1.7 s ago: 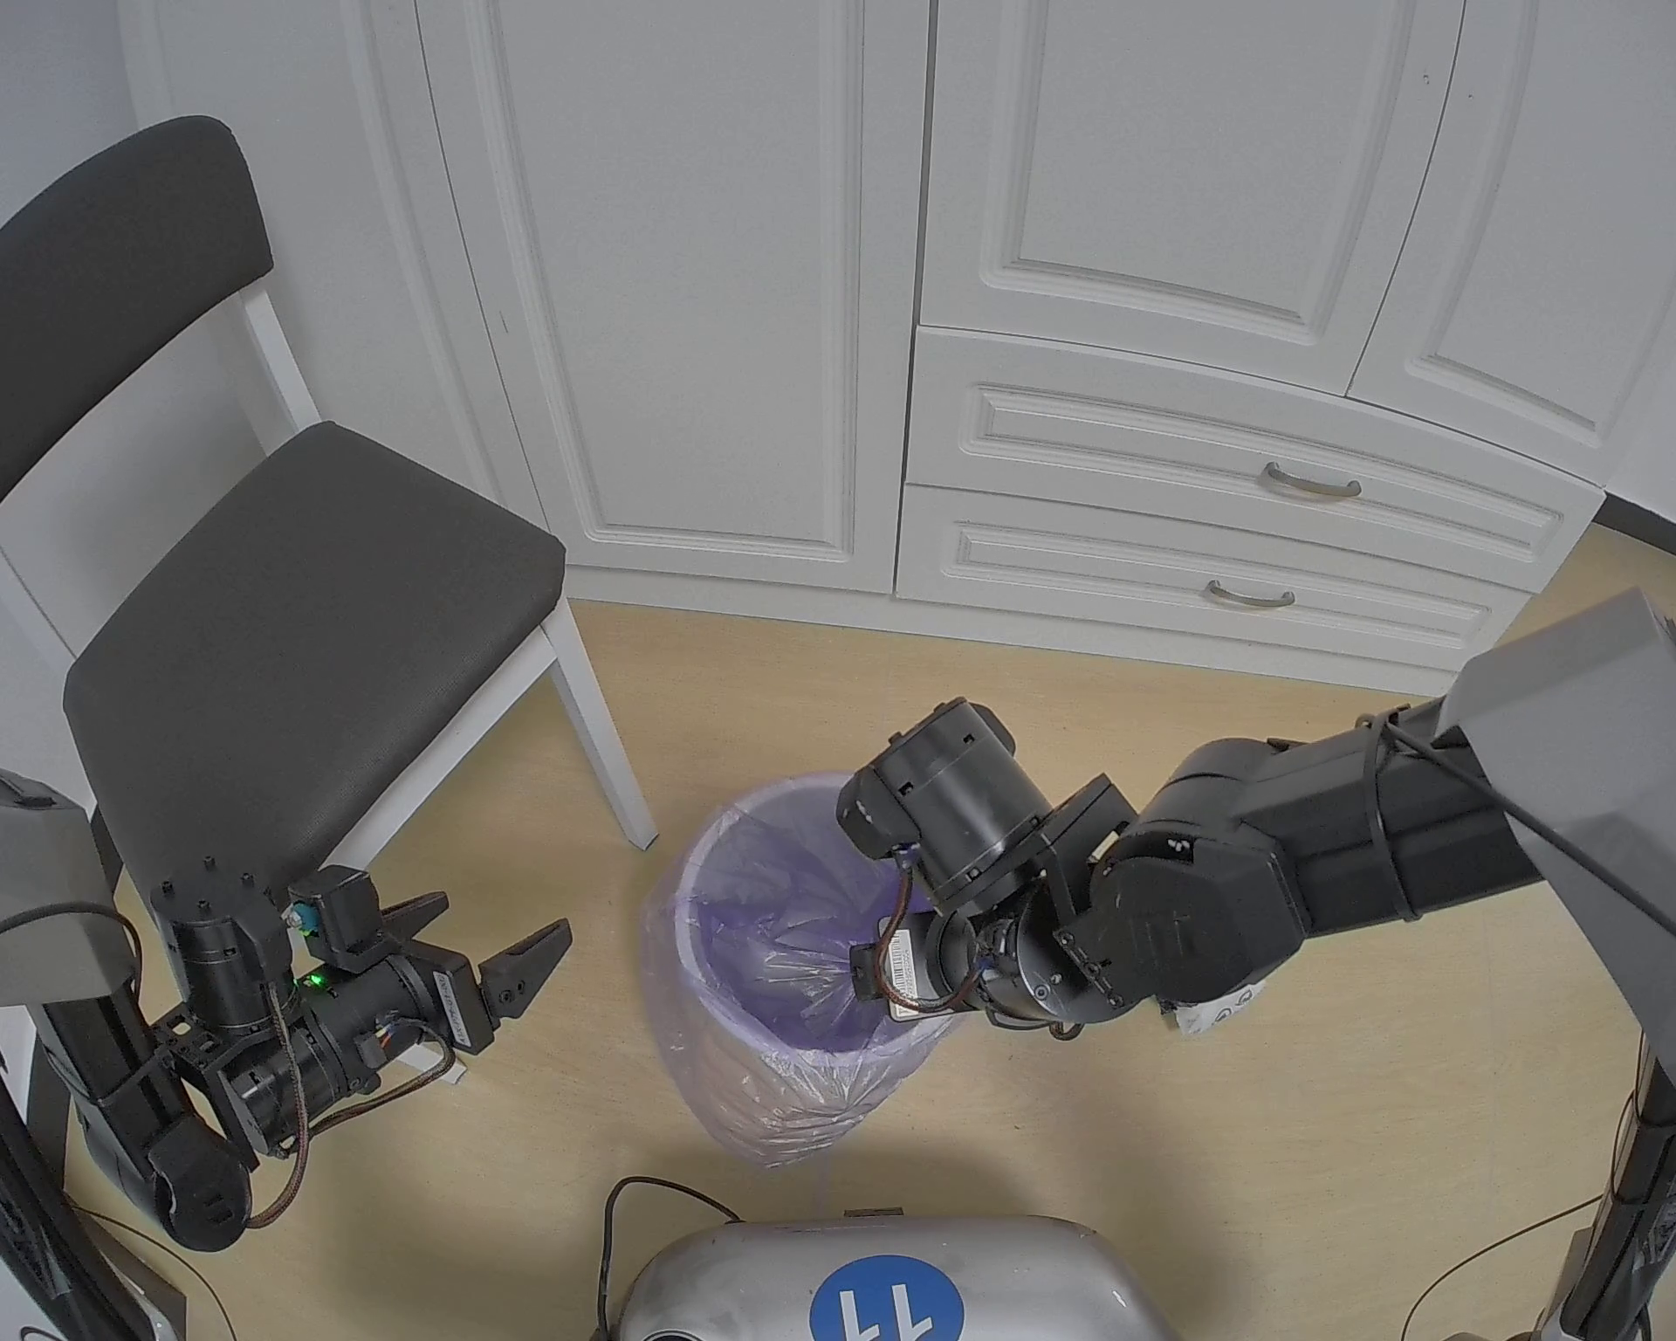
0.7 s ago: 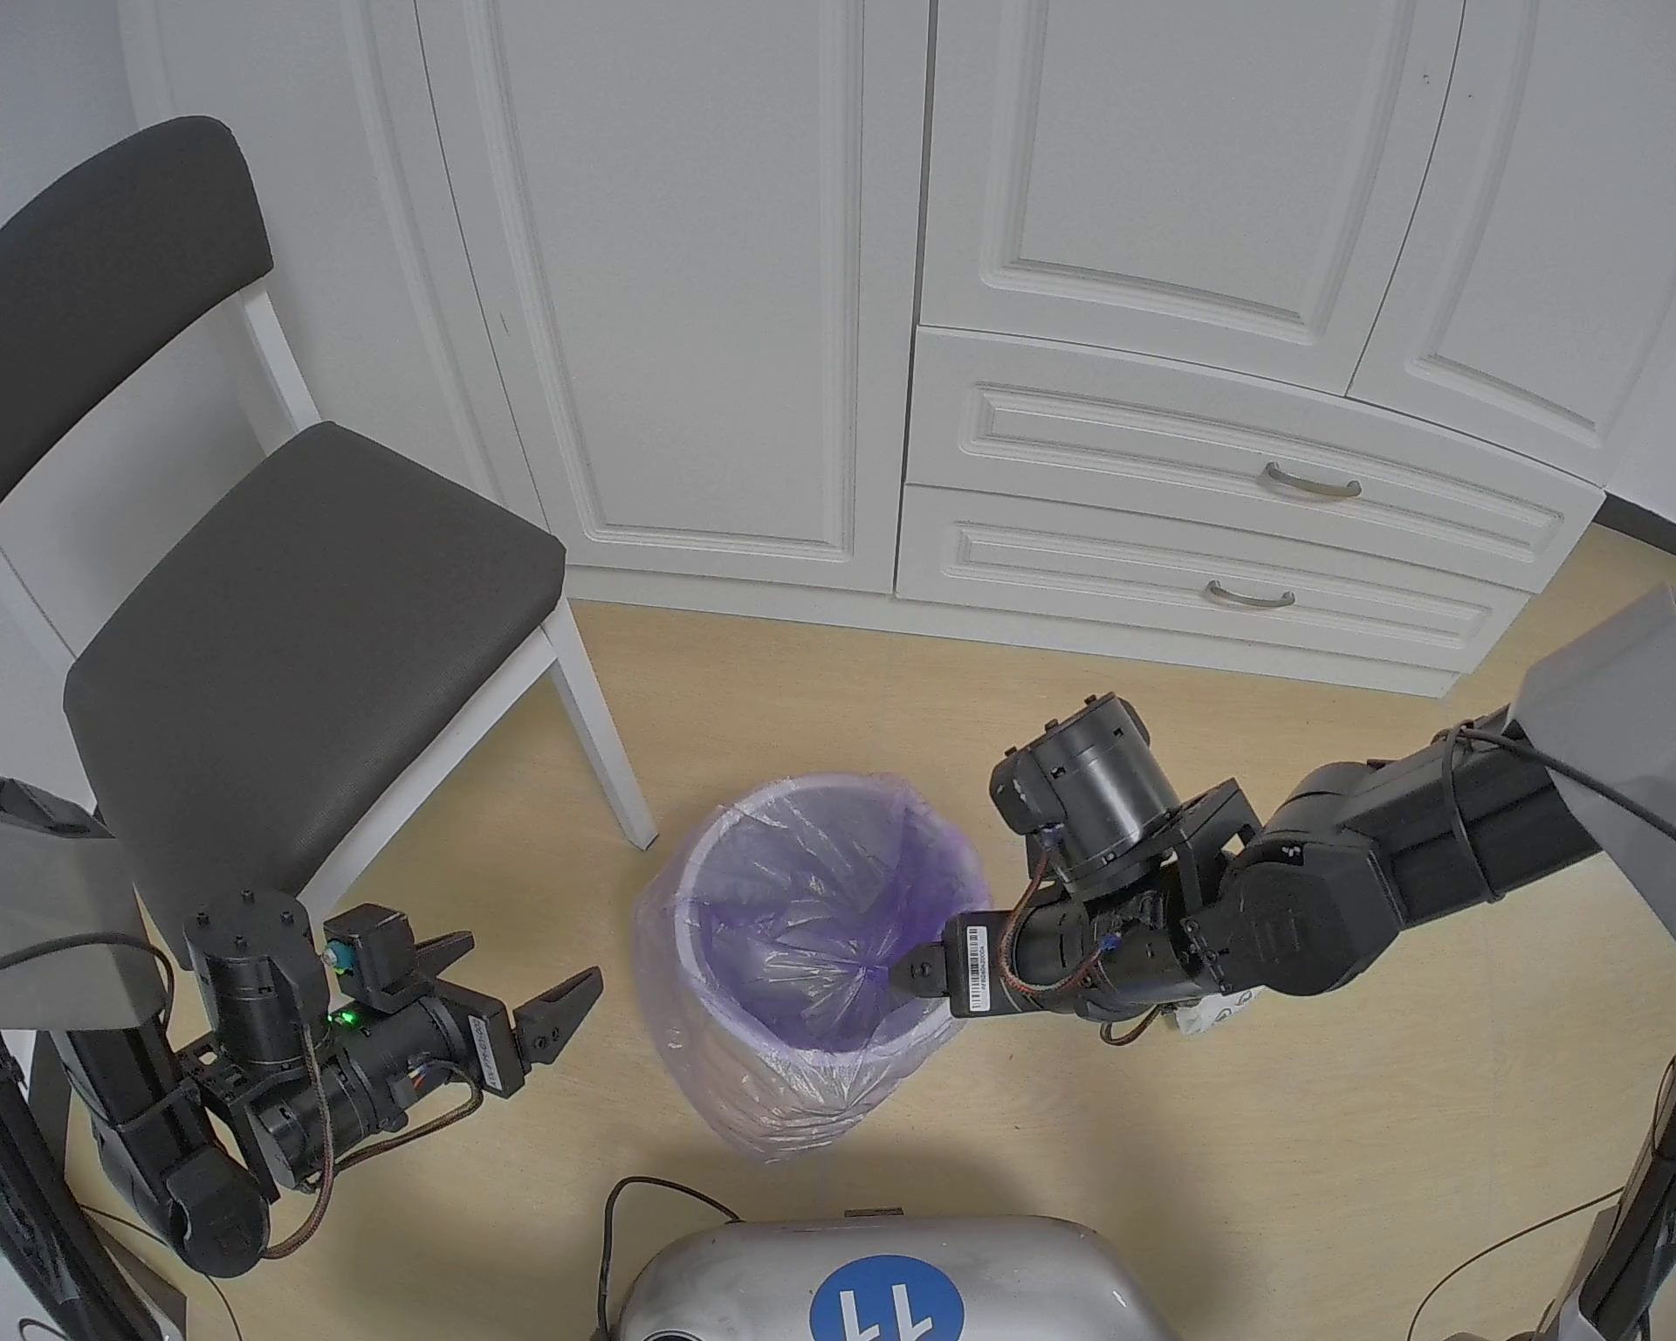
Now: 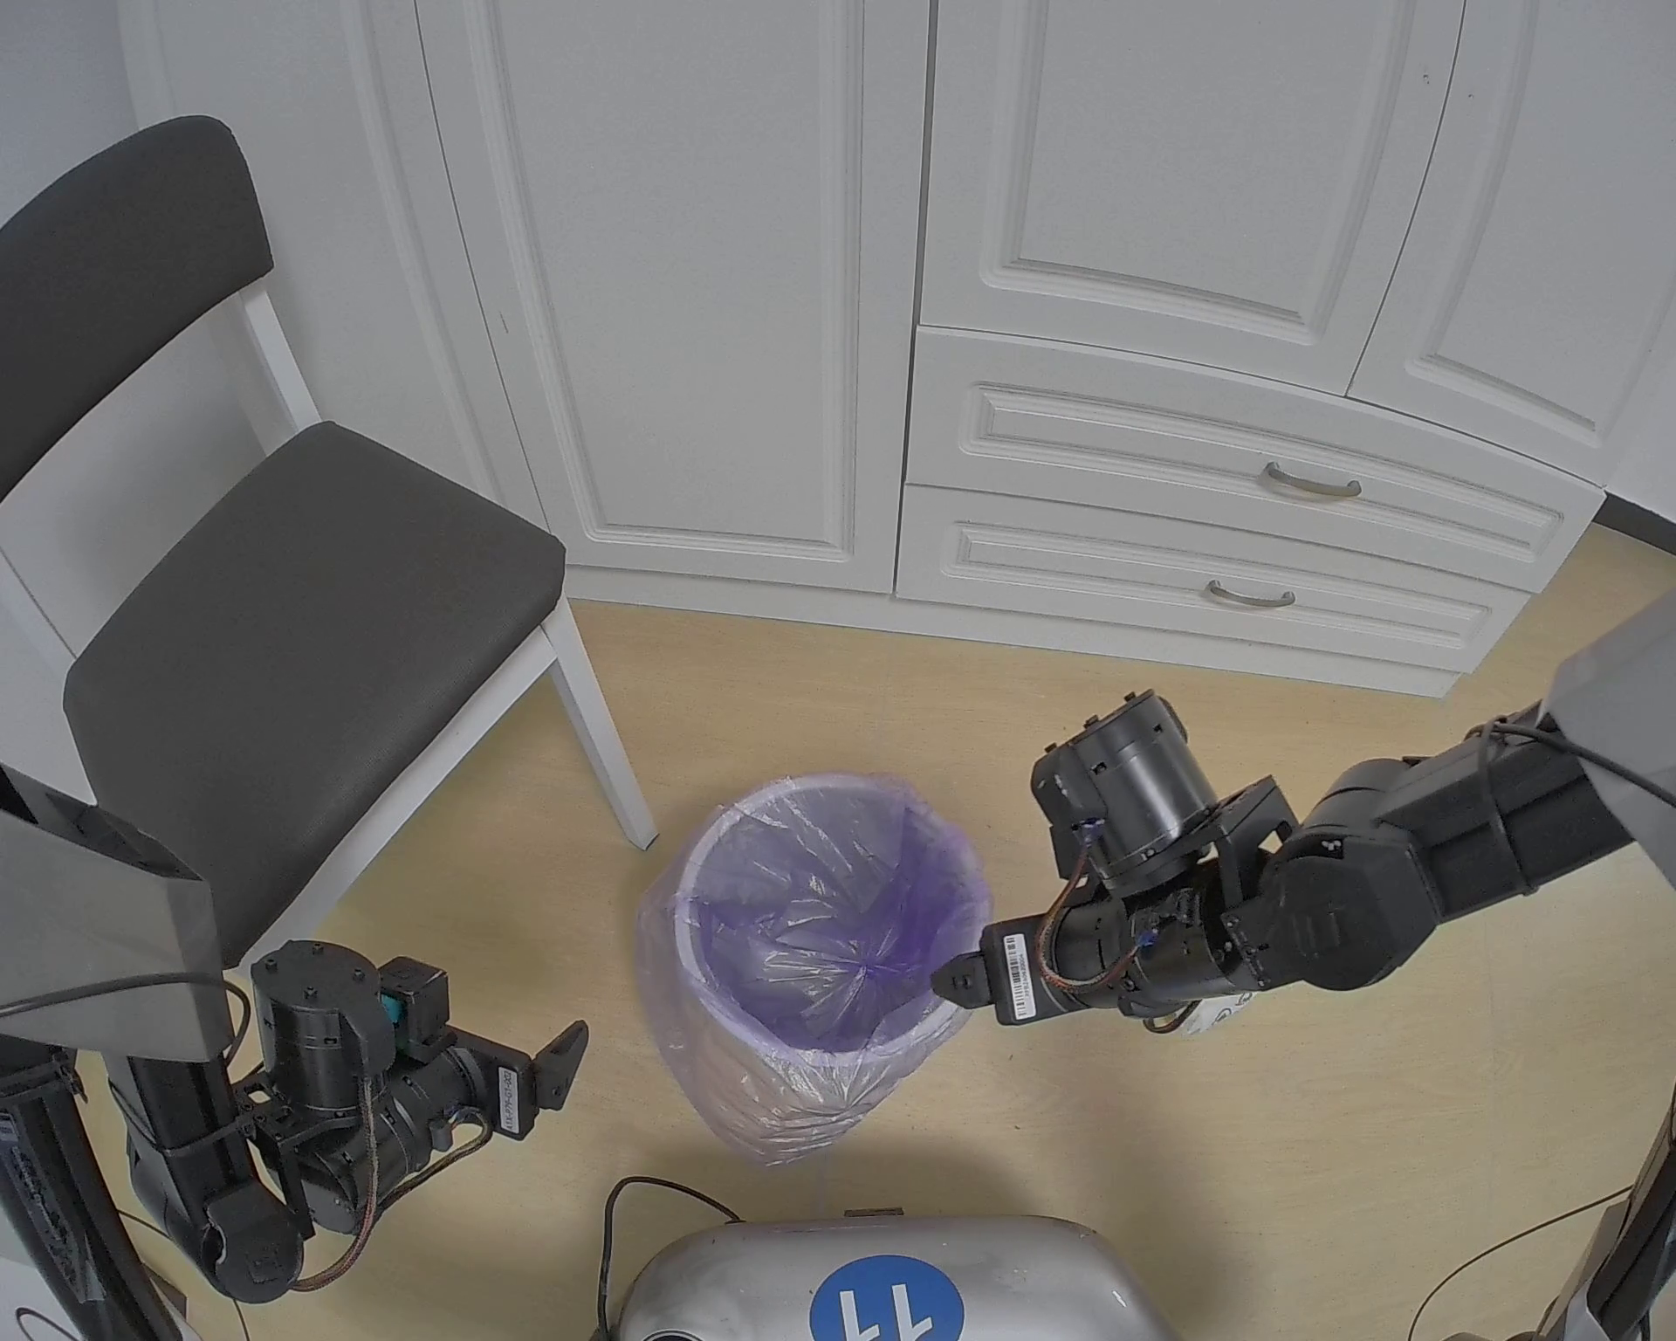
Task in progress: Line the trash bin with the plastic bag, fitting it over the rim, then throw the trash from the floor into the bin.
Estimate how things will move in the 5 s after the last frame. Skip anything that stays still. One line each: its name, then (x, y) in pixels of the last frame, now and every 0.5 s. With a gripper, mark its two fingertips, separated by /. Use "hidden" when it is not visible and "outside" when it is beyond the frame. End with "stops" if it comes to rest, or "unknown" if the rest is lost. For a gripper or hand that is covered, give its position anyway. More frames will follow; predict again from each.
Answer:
crumpled black wrapper with white label: (1202, 980) (1202, 980) (1202, 980) (1202, 980) (1202, 980) (1202, 980) (1200, 980) (1187, 976) (1218, 932) (1227, 893) (1175, 868)
robot's left gripper: (443, 984)/(576, 1029) (395, 945)/(537, 976) (358, 925)/(499, 944) (325, 907)/(466, 918) (291, 881)/(432, 882) (285, 875)/(427, 875) stops
robot's right gripper: (947, 984)/(1086, 953) (1071, 922)/(1205, 862) (1144, 895)/(1254, 859) (1159, 890)/(1256, 871) (1177, 890)/(1268, 878) (1173, 905)/(1262, 902) (1211, 903)/(1216, 903) (1209, 921)/(1214, 920) (1250, 874)/(1255, 872) (1292, 818)/(1297, 815) (1204, 836)/(1209, 832)

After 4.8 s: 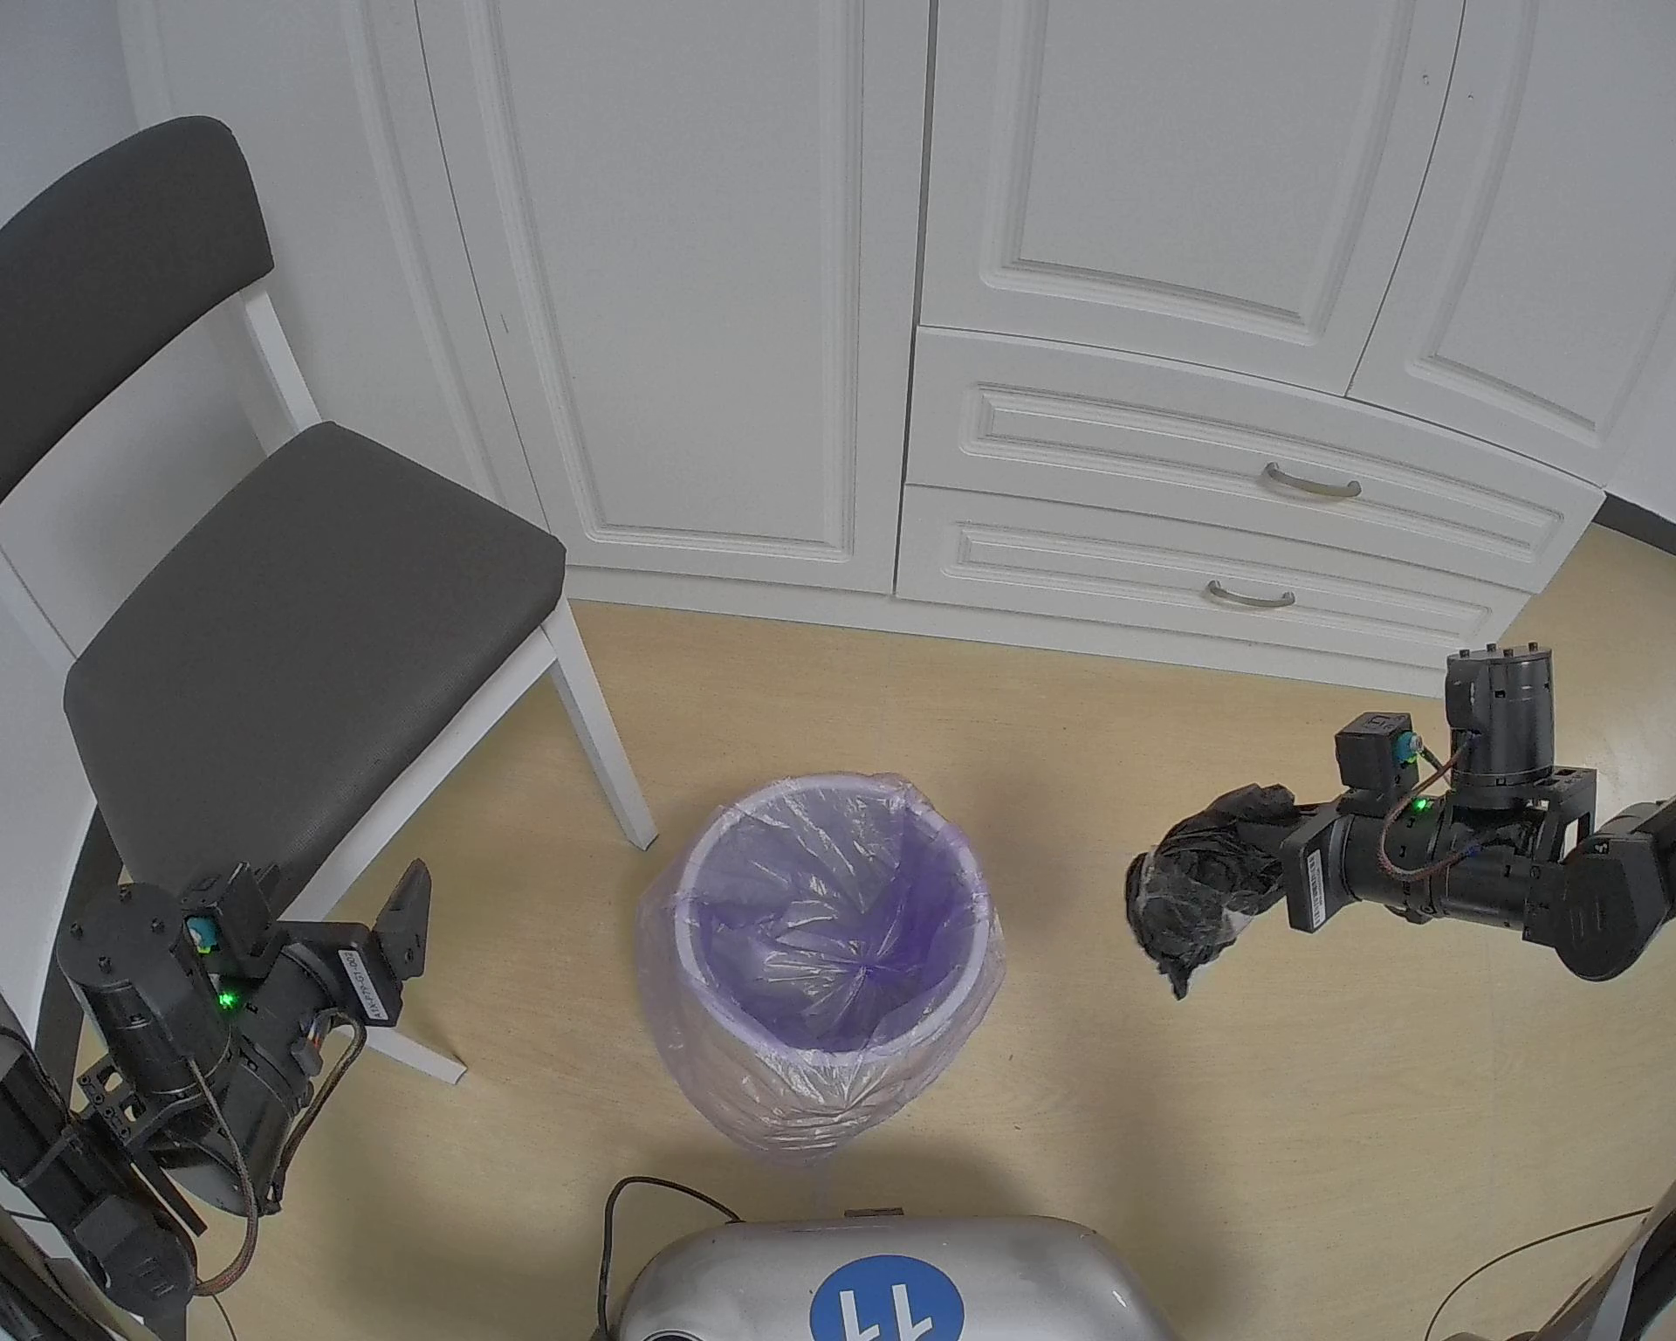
crumpled black wrapper with white label: (1210, 883) (1124, 846) (1037, 808) (987, 802) (972, 822) (931, 850) (872, 883) (824, 915) (820, 947) (815, 979) (798, 886)
robot's left gripper: (274, 872)/(415, 869) (275, 871)/(416, 868) (277, 873)/(417, 871) (271, 868)/(413, 868) (249, 852)/(393, 856) (242, 815)/(387, 834) (254, 807)/(402, 847) (256, 813)/(400, 858) (263, 821)/(407, 869) (262, 837)/(399, 883) (260, 845)/(395, 890)
robot's right gripper: (1245, 827)/(1250, 823) (1159, 817)/(1164, 815) (1075, 749)/(1079, 751) (997, 739)/(1002, 741) (1022, 745)/(1030, 747) (922, 751)/(931, 755) (838, 741)/(846, 746) (813, 820)/(820, 825) (803, 863)/(810, 868) (809, 920)/(816, 923) (819, 837)/(825, 842)

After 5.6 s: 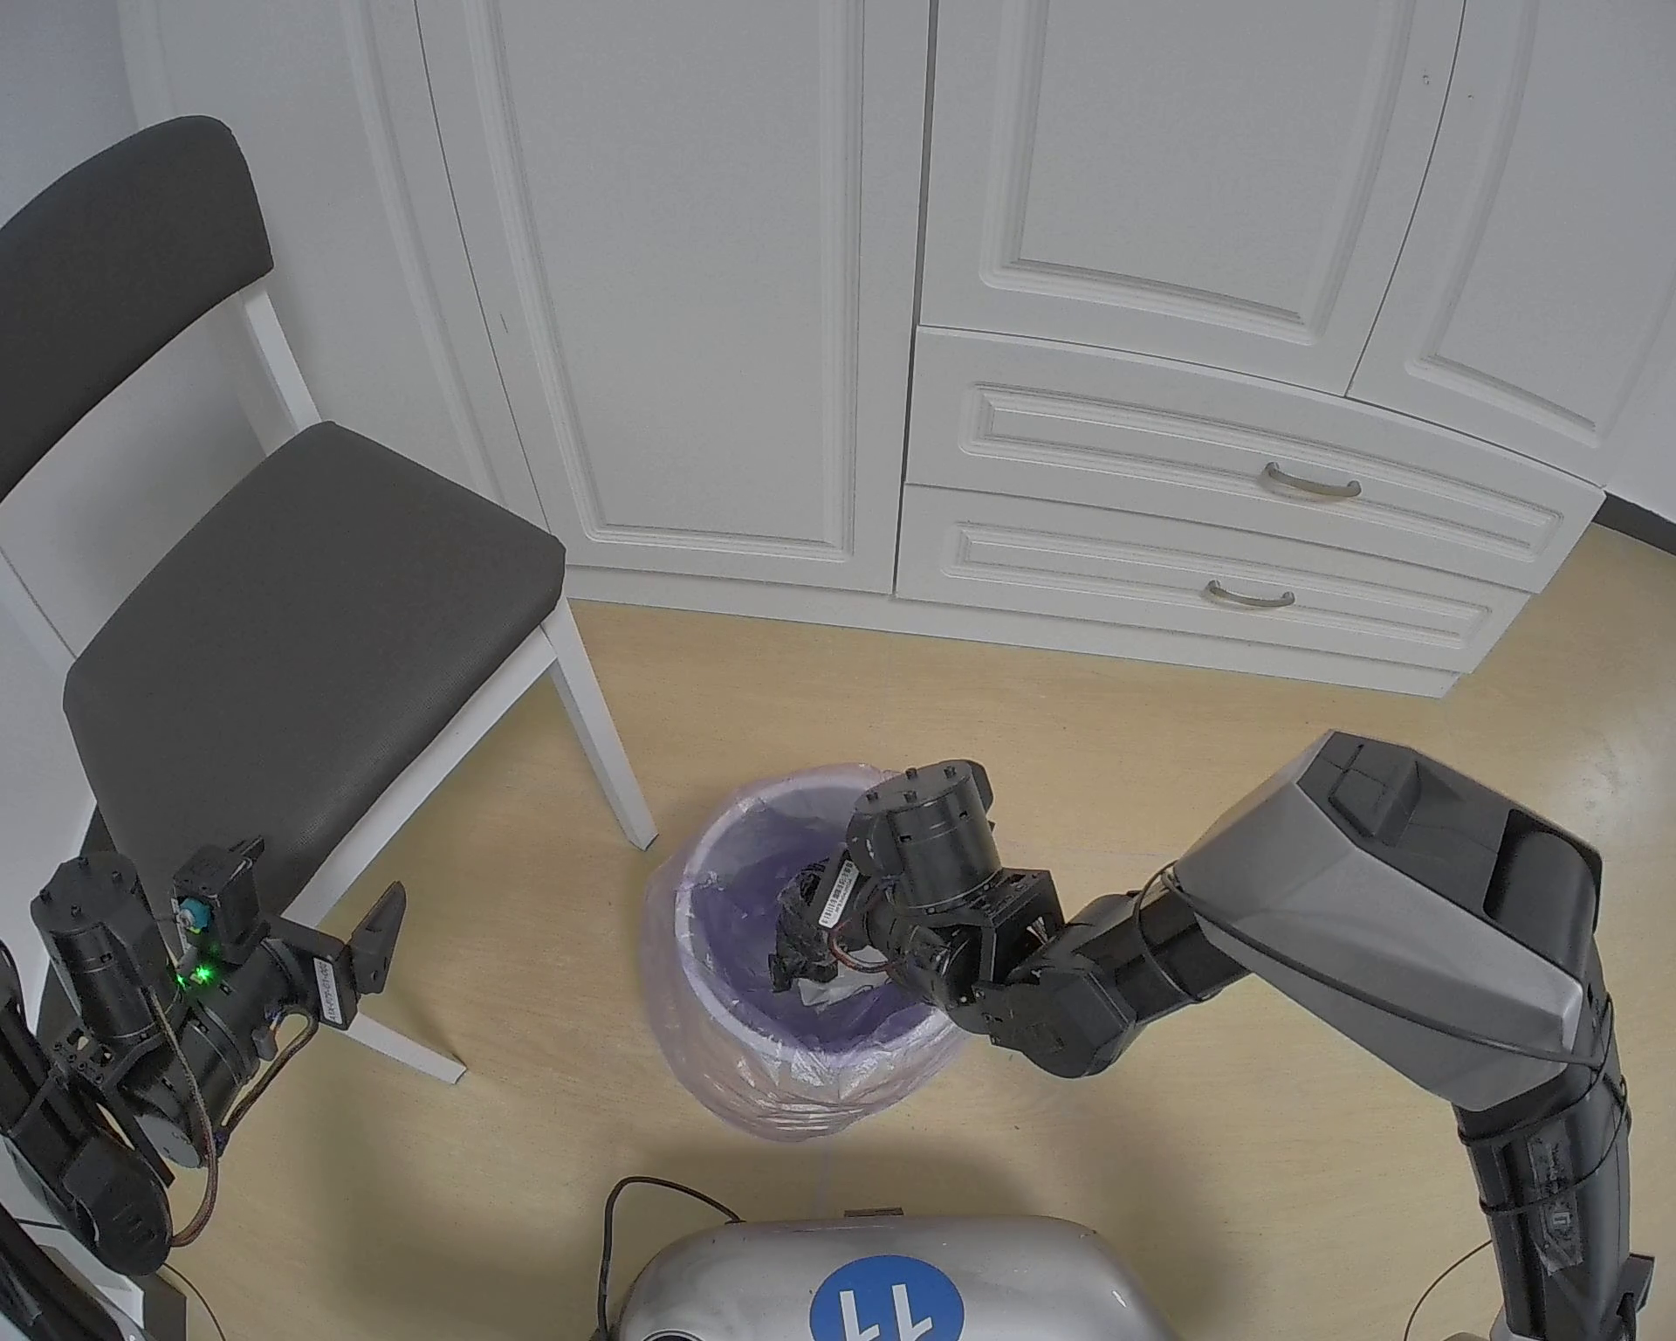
crumpled black wrapper with white label: (835, 938) (848, 964) (839, 955) (811, 941) (822, 982) (833, 953) stops
robot's right gripper: (860, 875)/(867, 877) (864, 906)/(871, 908) (854, 891)/(860, 893) (821, 872)/(828, 875) (845, 914)/(851, 917) (863, 890)/(870, 892) (861, 898)/(867, 900) (842, 895)/(853, 900) (785, 855)/(896, 905) (748, 848)/(865, 902) (809, 774)/(944, 812)

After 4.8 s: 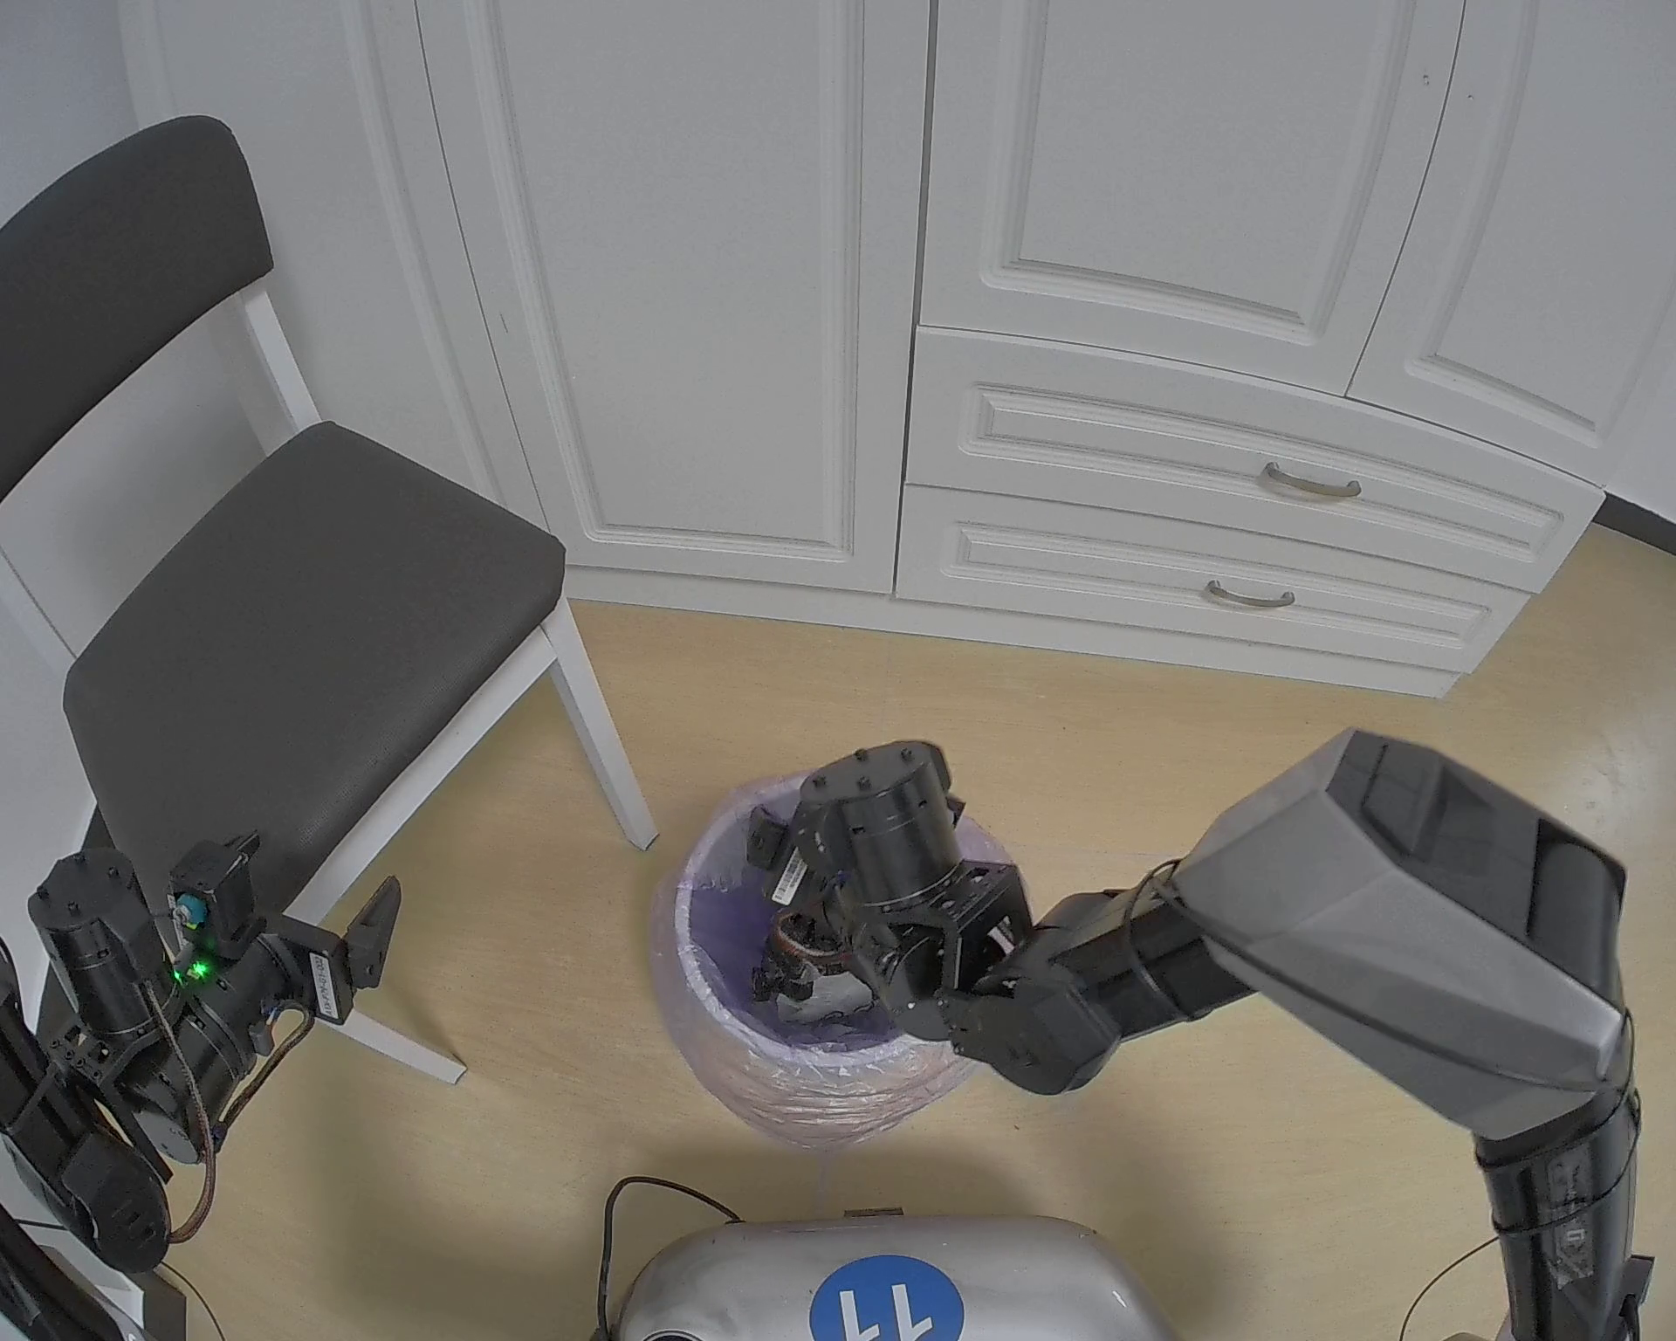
robot's left gripper: (254, 840)/(388, 883) (258, 846)/(392, 890) (330, 862)/(471, 915) (313, 877)/(454, 900) (298, 877)/(436, 892) (292, 864)/(431, 877) (292, 853)/(431, 866) (288, 866)/(427, 880) (302, 872)/(444, 888) (198, 777)/(340, 780) (101, 709)/(245, 722)
robot's right gripper: (766, 816)/(895, 863) (875, 803)/(1015, 815) (959, 845)/(1094, 827) (1001, 892)/(1111, 867) (1005, 920)/(1105, 899) (982, 914)/(1075, 894) (982, 923)/(1073, 906) (1028, 894)/(1126, 877) (1068, 782)/(1181, 769) (1237, 588)/(1372, 586) (1504, 451)/(1611, 494)

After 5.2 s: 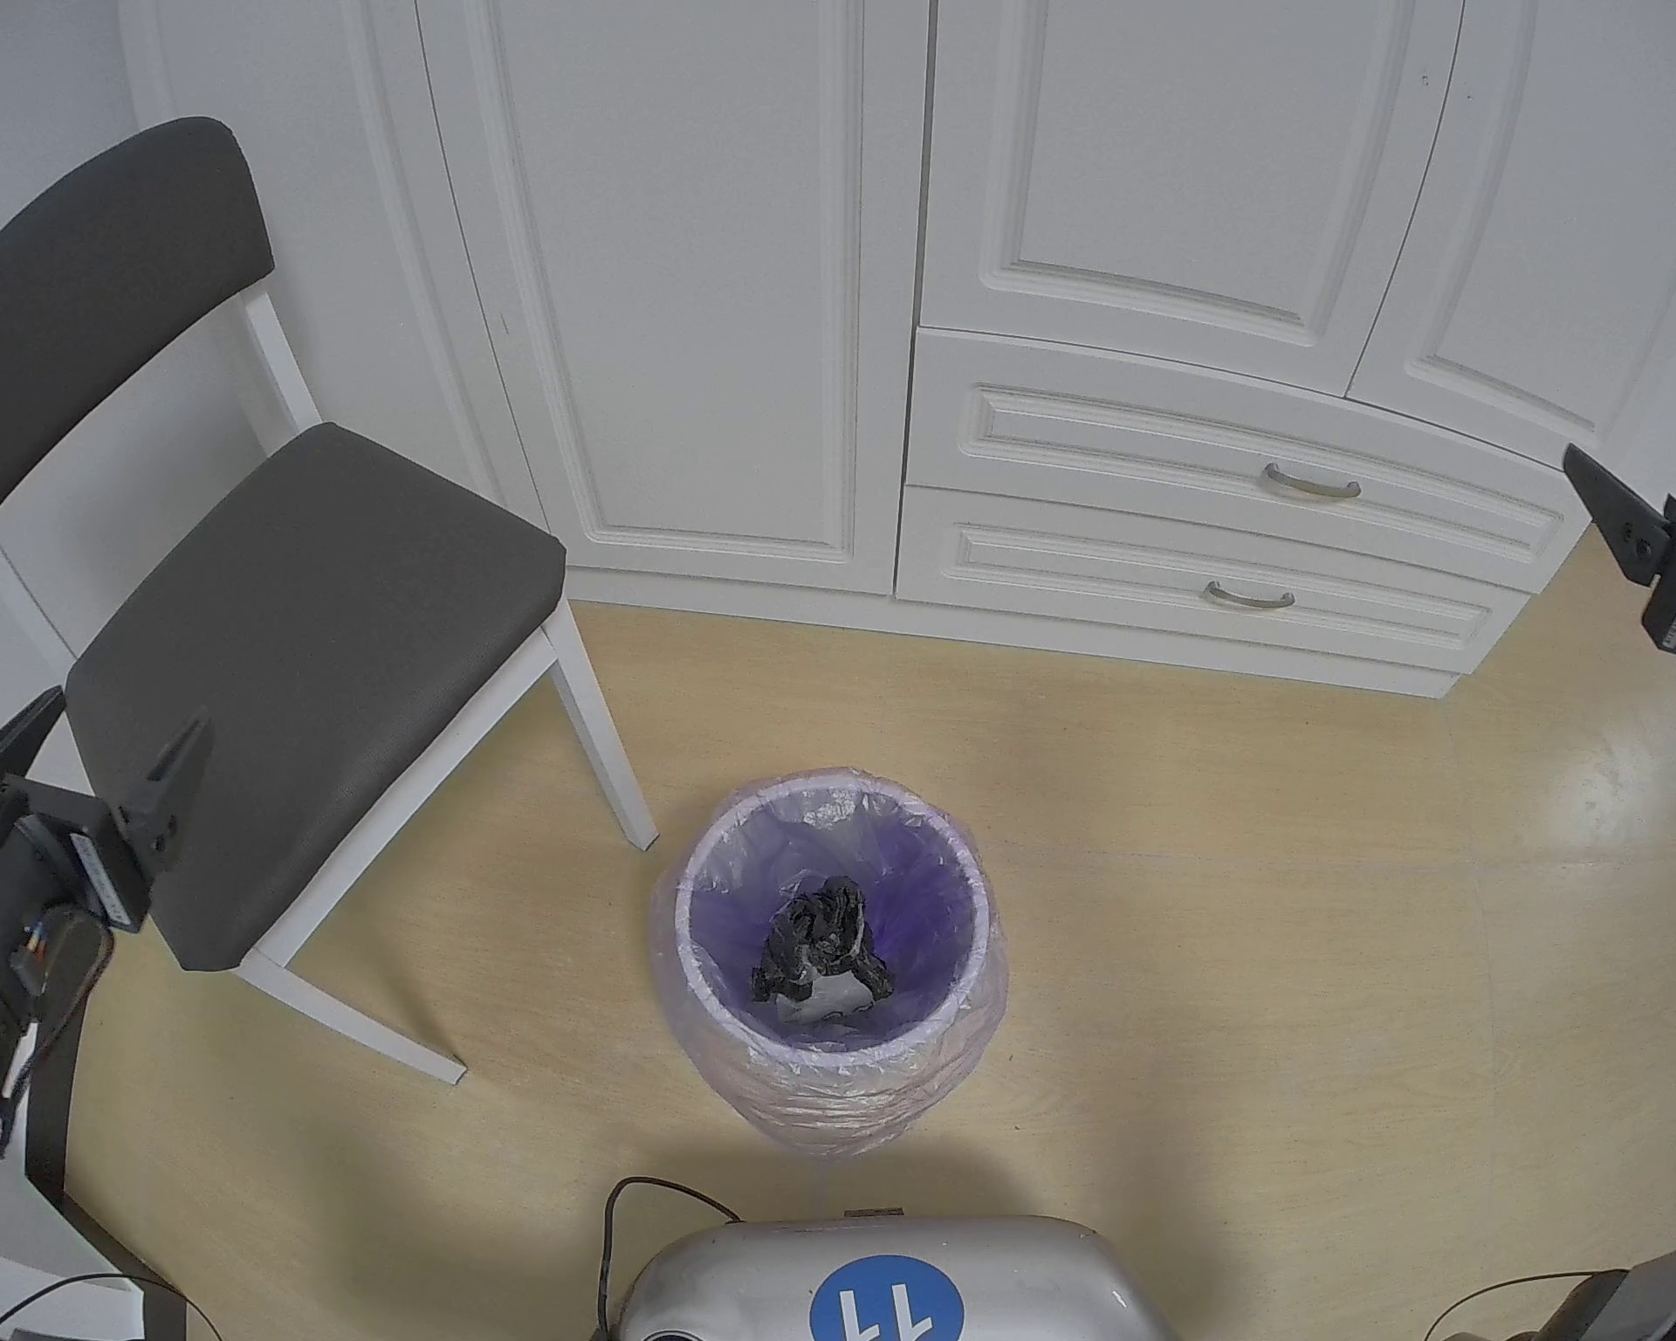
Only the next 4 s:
robot's left gripper: (56, 698)/(195, 715) outside outside outside outside outside/(5, 1056) (23, 1107)/(127, 1134) stops
robot's right gripper: (1580, 457)/(1673, 506) outside outside outside outside outside outside outside (1601, 1099)/outside

